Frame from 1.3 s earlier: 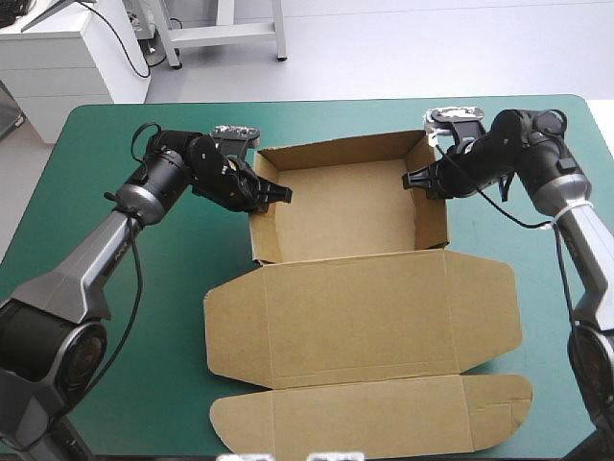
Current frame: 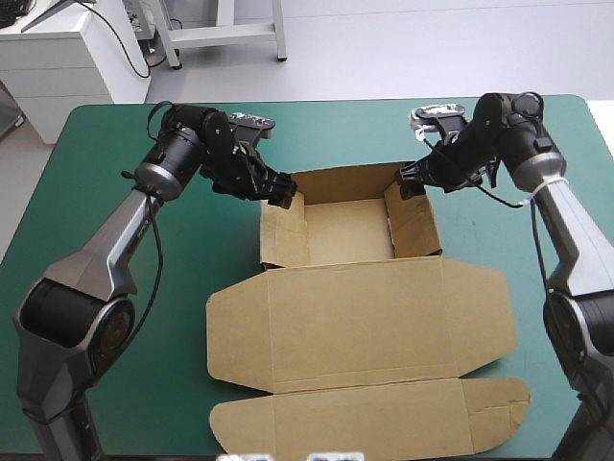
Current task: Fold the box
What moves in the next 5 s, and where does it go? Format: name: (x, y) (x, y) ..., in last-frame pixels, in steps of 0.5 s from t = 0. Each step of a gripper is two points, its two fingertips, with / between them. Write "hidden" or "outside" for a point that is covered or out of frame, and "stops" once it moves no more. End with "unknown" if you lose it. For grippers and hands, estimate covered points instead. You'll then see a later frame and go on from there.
brown cardboard box: (363, 317) (363, 317) (363, 317) (365, 317) (375, 316) (384, 315) (452, 294) (536, 266) (551, 266) stops
left gripper: (286, 207)/(269, 202) (234, 273)/(211, 256) (182, 339)/(153, 310) (140, 392)/(107, 354) (139, 392)/(106, 354) (138, 392)/(104, 355) (138, 392)/(104, 355) (138, 392)/(104, 355) (138, 392)/(104, 355) (138, 392)/(104, 355) (142, 389)/(109, 352)
right gripper: (408, 198)/(422, 192) (410, 198)/(423, 193) (412, 199)/(425, 193) (414, 199)/(426, 195) (419, 202)/(429, 198) (424, 205)/(431, 202) outside outside outside outside outside

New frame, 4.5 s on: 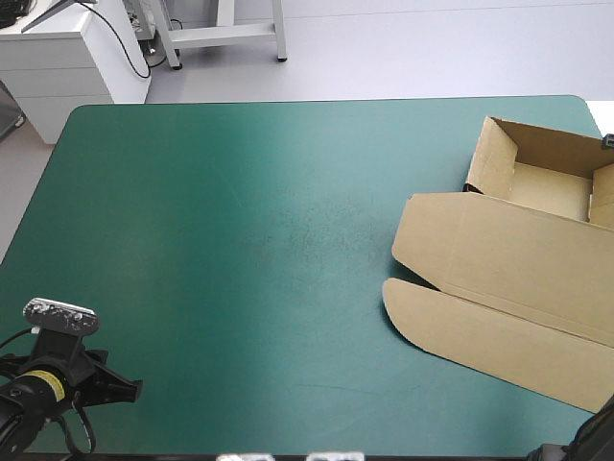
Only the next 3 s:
left gripper: (138, 392)/(104, 355) (142, 389)/(110, 352) (146, 387)/(116, 348) (150, 385)/(122, 346) (155, 388)/(129, 348) (161, 399)/(141, 355) (168, 414)/(150, 369)
right gripper: outside outside outside (470, 297)/(491, 252) (490, 399)/(506, 331) (492, 435)/(510, 360) (489, 438)/(507, 366)

